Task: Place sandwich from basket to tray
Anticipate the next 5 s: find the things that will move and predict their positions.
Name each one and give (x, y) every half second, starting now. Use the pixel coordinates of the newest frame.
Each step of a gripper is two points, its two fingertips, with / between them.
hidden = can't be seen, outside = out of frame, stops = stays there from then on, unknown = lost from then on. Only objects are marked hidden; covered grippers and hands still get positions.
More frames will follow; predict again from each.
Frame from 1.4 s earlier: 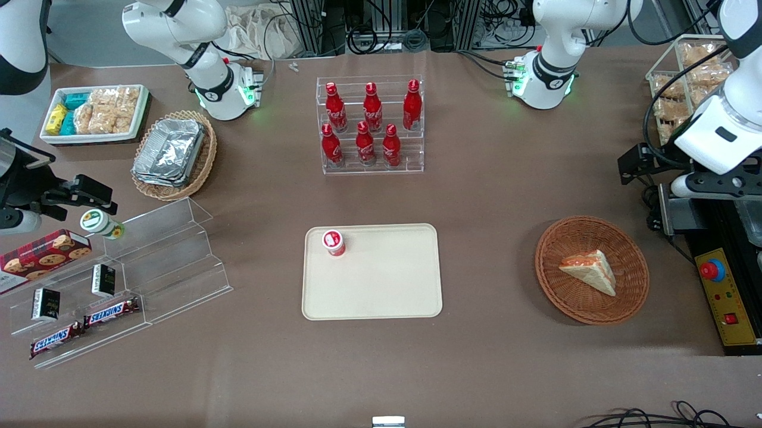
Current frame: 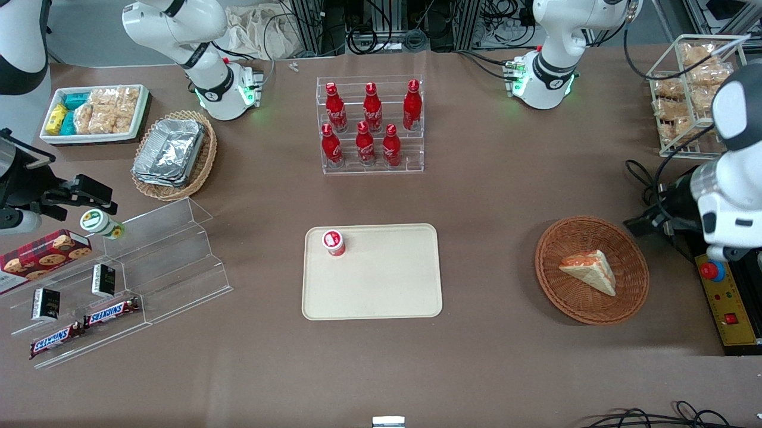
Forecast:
triangular sandwich: (592, 270) (592, 270) (592, 270) (597, 267) (599, 261) (532, 250) (456, 260) (426, 270) stops
gripper: (629, 228)/(661, 202) (608, 267)/(622, 235) (590, 274)/(601, 243) (587, 275)/(593, 258) (600, 260)/(605, 249) (526, 231)/(534, 229) (448, 237)/(456, 237) (425, 257)/(432, 257) (415, 267)/(434, 266) (454, 263)/(493, 256) (550, 235)/(594, 232)

